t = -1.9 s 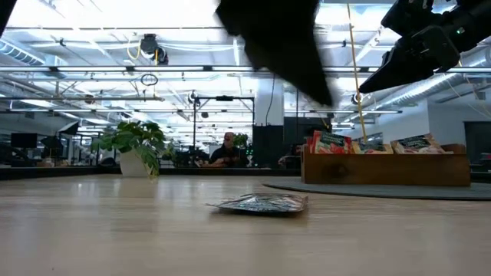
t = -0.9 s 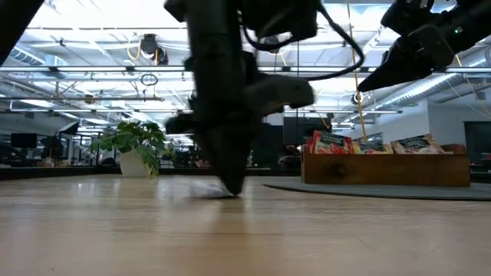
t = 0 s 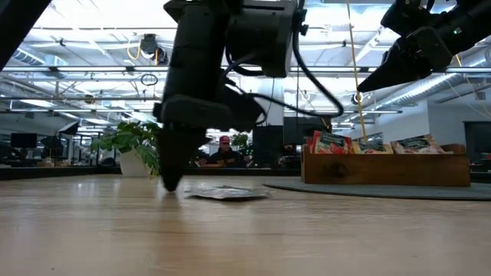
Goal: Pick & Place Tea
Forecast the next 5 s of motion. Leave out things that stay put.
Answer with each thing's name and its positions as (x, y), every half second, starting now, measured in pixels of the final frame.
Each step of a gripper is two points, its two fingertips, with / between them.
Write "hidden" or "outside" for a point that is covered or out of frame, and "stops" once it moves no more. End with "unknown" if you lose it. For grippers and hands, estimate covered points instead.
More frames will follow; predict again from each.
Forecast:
brown foil tea packet: (227, 193) (229, 194) (229, 193) (206, 197) (197, 198) (197, 198) (197, 198) (195, 199) (194, 200) (193, 200) (195, 196)
robot's left gripper: (168, 192)/(168, 192) (223, 201)/(223, 201) (230, 163)/(230, 163) (183, 192)/(183, 192) (248, 176)/(249, 176) (177, 166)/(162, 158) (200, 184)/(149, 189) (194, 191)/(144, 185) (210, 200)/(152, 200) (225, 221)/(169, 238) (208, 225)/(179, 234)
robot's right gripper: (356, 89)/(356, 90) (357, 94)/(357, 94) (354, 90)/(354, 91) (353, 88)/(353, 88) (353, 88)/(353, 88) (353, 88)/(353, 88) (352, 86)/(352, 86) (351, 83)/(350, 83) stops

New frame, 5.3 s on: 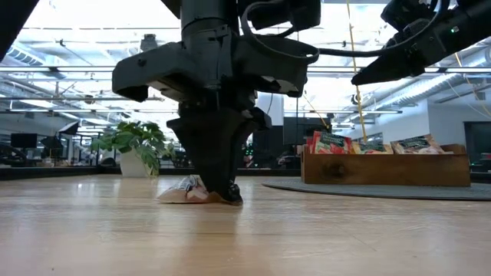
brown foil tea packet: (199, 191) (266, 100) (300, 86) (300, 90) (299, 94) (299, 91) (318, 89) (407, 106) (420, 129) (431, 150) (432, 153)
robot's left gripper: (199, 227)/(197, 228) (284, 97)/(284, 97) (319, 74)/(319, 74) (314, 84)/(314, 84) (320, 83)/(320, 84) (318, 76)/(320, 80) (265, 59)/(281, 52) (238, 40)/(249, 40) (214, 42)/(224, 35) (208, 43)/(217, 36) (208, 43)/(217, 36)
robot's right gripper: (350, 82)/(350, 82) (345, 73)/(345, 74) (332, 87)/(328, 92) (323, 82)/(316, 93) (314, 90)/(311, 96) (313, 98)/(313, 98) (326, 97)/(326, 97) (417, 104)/(417, 104) (446, 132)/(446, 132) (447, 151)/(447, 151) (451, 150)/(449, 150)

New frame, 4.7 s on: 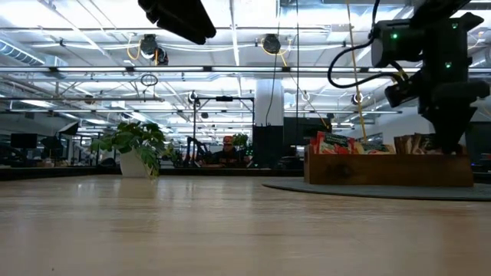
robot's left gripper: (208, 43)/(217, 36) (208, 43)/(217, 36) (207, 44)/(216, 38) (207, 46)/(217, 40) (181, 27)/(182, 15) (136, 72)/(132, 57) (127, 86)/(121, 70) (125, 94)/(120, 81) (125, 103)/(117, 89) stops
robot's right gripper: (448, 153)/(448, 153) (449, 141)/(448, 141) (435, 125)/(434, 125) (424, 150)/(424, 150) (399, 97)/(399, 97) (375, 71)/(375, 72) (382, 73)/(382, 73) (388, 71)/(387, 71) (387, 87)/(387, 87) (385, 77)/(384, 77) (405, 45)/(404, 45)

